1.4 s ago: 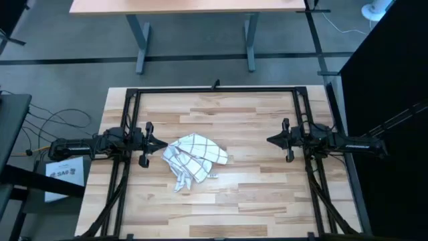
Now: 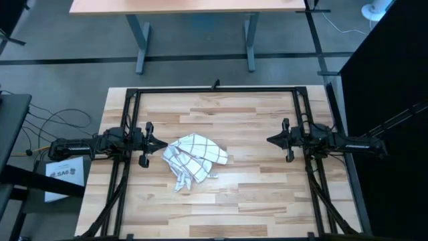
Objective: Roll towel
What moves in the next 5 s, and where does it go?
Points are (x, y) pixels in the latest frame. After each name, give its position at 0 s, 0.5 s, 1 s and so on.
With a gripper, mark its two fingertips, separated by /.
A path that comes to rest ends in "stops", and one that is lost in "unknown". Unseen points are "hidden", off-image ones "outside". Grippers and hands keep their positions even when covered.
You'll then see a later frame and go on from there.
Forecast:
white checkered towel: (194, 157) (194, 157) (194, 157) (194, 157) (194, 157) (194, 157) (194, 157) (196, 157) (196, 149) (196, 146) (196, 143)
robot's left gripper: (168, 144)/(168, 145) (168, 144)/(168, 145) (168, 144)/(168, 145) (167, 137)/(167, 137) (180, 136)/(180, 143) (178, 158)/(176, 166) (179, 160)/(177, 167) (184, 156)/(184, 156) (186, 128)/(186, 128) (188, 120)/(188, 120) (188, 121)/(188, 121)
robot's right gripper: (267, 139)/(267, 139) (267, 139)/(267, 139) (267, 139)/(267, 139) (267, 139)/(267, 139) (267, 135)/(267, 134) (266, 136)/(267, 133) (266, 136)/(267, 134) (266, 136)/(267, 134) (261, 137)/(261, 135) (236, 143)/(236, 141) (215, 146)/(215, 144)

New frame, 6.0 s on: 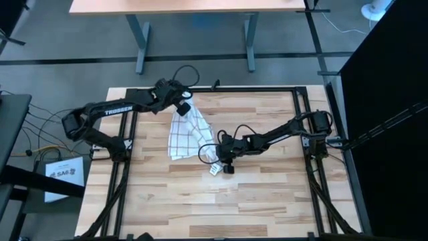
white checkered towel: (191, 137) (196, 139) (199, 140) (200, 141) (200, 142) (201, 142) (201, 142) (206, 140) (216, 140) (217, 143) (215, 145)
robot's left gripper: (180, 91)/(180, 91) (180, 93)/(183, 98) (184, 133)/(186, 139) (190, 144)/(192, 150) (189, 146)/(190, 151) (188, 146)/(189, 152) (188, 146)/(189, 152) (188, 148)/(189, 153) (188, 156)/(189, 161) (187, 169)/(187, 174) (188, 165)/(189, 171)
robot's right gripper: (217, 162)/(217, 160) (220, 159)/(219, 157) (221, 149)/(221, 146) (219, 151)/(219, 148) (217, 146)/(217, 143) (214, 154)/(215, 146) (212, 151)/(213, 150) (223, 130)/(223, 130) (236, 106)/(236, 106) (236, 104)/(237, 104) (238, 125)/(239, 120)

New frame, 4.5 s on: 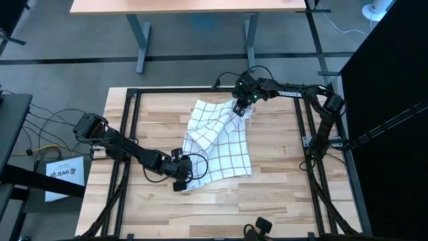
white checkered towel: (217, 143) (215, 145) (214, 143) (214, 139) (215, 138) (216, 141) (220, 151) (222, 153) (221, 147) stops
robot's left gripper: (187, 169)/(187, 174) (188, 165)/(189, 171) (198, 148)/(198, 153) (202, 145)/(202, 151) (204, 140)/(205, 145) (205, 139)/(205, 139) (206, 119)/(206, 119) (200, 107)/(200, 107) (199, 118)/(200, 123) (201, 149)/(202, 155) (200, 163)/(202, 169)
robot's right gripper: (236, 104)/(237, 104) (238, 125)/(239, 120) (236, 160)/(236, 154) (234, 164)/(234, 158) (233, 170)/(233, 164) (233, 173)/(232, 168) (238, 188)/(237, 182) (241, 194)/(239, 188) (239, 182)/(237, 177) (237, 151)/(237, 146) (244, 135)/(245, 131)

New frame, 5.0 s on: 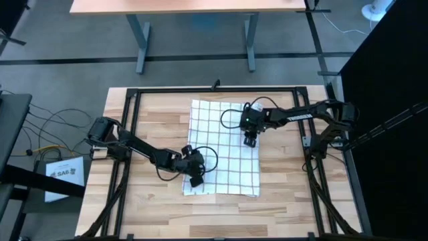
white checkered towel: (223, 147) (222, 150) (223, 155) (223, 158) (222, 159) (218, 158) stops
robot's left gripper: (200, 163)/(202, 169) (191, 158)/(193, 163) (187, 150)/(189, 156) (198, 178)/(200, 183) (186, 166)/(188, 172) (178, 148)/(180, 153) (187, 161)/(188, 167) (188, 184)/(189, 189) (183, 197)/(184, 203) (182, 194)/(182, 199) (180, 188)/(181, 193)
robot's right gripper: (244, 135)/(245, 131) (249, 150)/(250, 146) (247, 167)/(248, 162) (249, 138)/(250, 133) (257, 148)/(258, 143) (251, 170)/(252, 165) (250, 170)/(249, 164) (256, 190)/(256, 183) (256, 194)/(255, 189) (255, 193)/(254, 187) (254, 186)/(254, 181)

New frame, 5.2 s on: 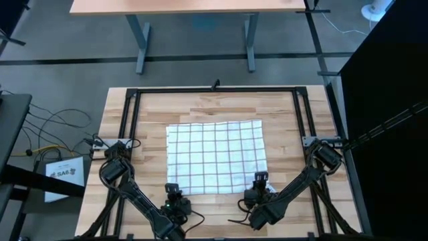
white checkered towel: (216, 157) (217, 159) (220, 166) (222, 173) (223, 168) (223, 164) stops
robot's left gripper: (182, 189)/(182, 192) (180, 192)/(180, 192) (177, 203)/(177, 203) (177, 205)/(177, 205) (177, 194)/(177, 194) (181, 184)/(181, 184) (179, 177)/(179, 177) (179, 172)/(179, 172) (179, 168)/(179, 170) (185, 171)/(185, 175) (181, 172)/(181, 175)
robot's right gripper: (254, 185)/(254, 181) (256, 186)/(256, 186) (258, 203)/(258, 203) (262, 205)/(262, 205) (265, 192)/(265, 192) (266, 184)/(266, 184) (264, 184)/(264, 184) (262, 176)/(262, 176) (259, 173)/(259, 171) (263, 179)/(263, 174) (253, 193)/(252, 187)

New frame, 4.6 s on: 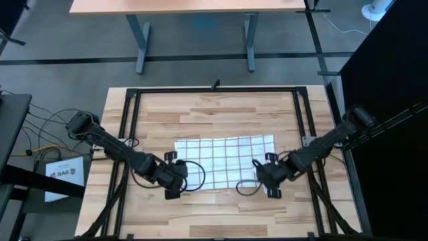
robot's left gripper: (183, 173)/(184, 177) (182, 172)/(183, 175) (185, 172)/(185, 176) (185, 172)/(186, 176) (184, 181)/(184, 184) (177, 179)/(177, 182) (182, 182)/(182, 185) (182, 187)/(182, 189) (184, 183)/(185, 188) (183, 181)/(184, 185) (182, 188)/(182, 193)
robot's right gripper: (262, 183)/(262, 177) (251, 195)/(250, 189) (262, 178)/(262, 173) (258, 179)/(258, 173) (265, 178)/(265, 173) (270, 180)/(270, 175) (263, 196)/(262, 190) (261, 192)/(261, 187) stops

